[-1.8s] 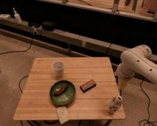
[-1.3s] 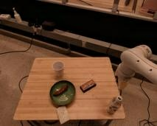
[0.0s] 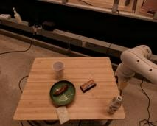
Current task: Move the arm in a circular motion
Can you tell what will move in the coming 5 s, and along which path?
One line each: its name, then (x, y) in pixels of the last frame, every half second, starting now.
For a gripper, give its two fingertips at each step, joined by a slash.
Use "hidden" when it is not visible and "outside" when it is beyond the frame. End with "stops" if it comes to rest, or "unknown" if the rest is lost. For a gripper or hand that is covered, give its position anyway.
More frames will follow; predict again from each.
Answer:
robot's right gripper: (121, 90)/(117, 75) (124, 83)/(121, 69) (122, 71)/(119, 59) (107, 64)/(103, 53) (89, 63)/(84, 52) (80, 81)/(74, 68) (97, 99)/(88, 84) (119, 94)/(113, 78) (132, 80)/(130, 65) (120, 68)/(118, 56) (108, 62)/(106, 51)

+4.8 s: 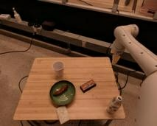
robot's right gripper: (114, 64)/(112, 53) (97, 60)/(94, 50) (78, 72)/(72, 60) (83, 93)/(75, 79) (103, 102)/(93, 87) (122, 88)/(116, 73) (122, 74)/(118, 60) (113, 64)/(110, 52) (101, 59)/(97, 47) (88, 63)/(81, 52) (82, 77)/(73, 67)

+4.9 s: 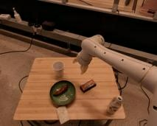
robot's right gripper: (83, 74)/(74, 64) (85, 82)/(75, 72) (99, 89)/(89, 76) (120, 89)/(111, 75) (127, 78)/(123, 64) (114, 66)/(111, 53) (103, 64)/(100, 52) (93, 70)/(89, 58) (87, 80)/(79, 67) (97, 90)/(89, 76) (115, 88)/(108, 73)

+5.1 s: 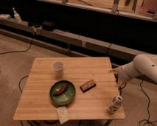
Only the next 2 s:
robot's right gripper: (118, 86)/(112, 72) (120, 73)/(115, 60) (111, 64)/(107, 52) (97, 63)/(93, 51) (90, 77)/(83, 64)

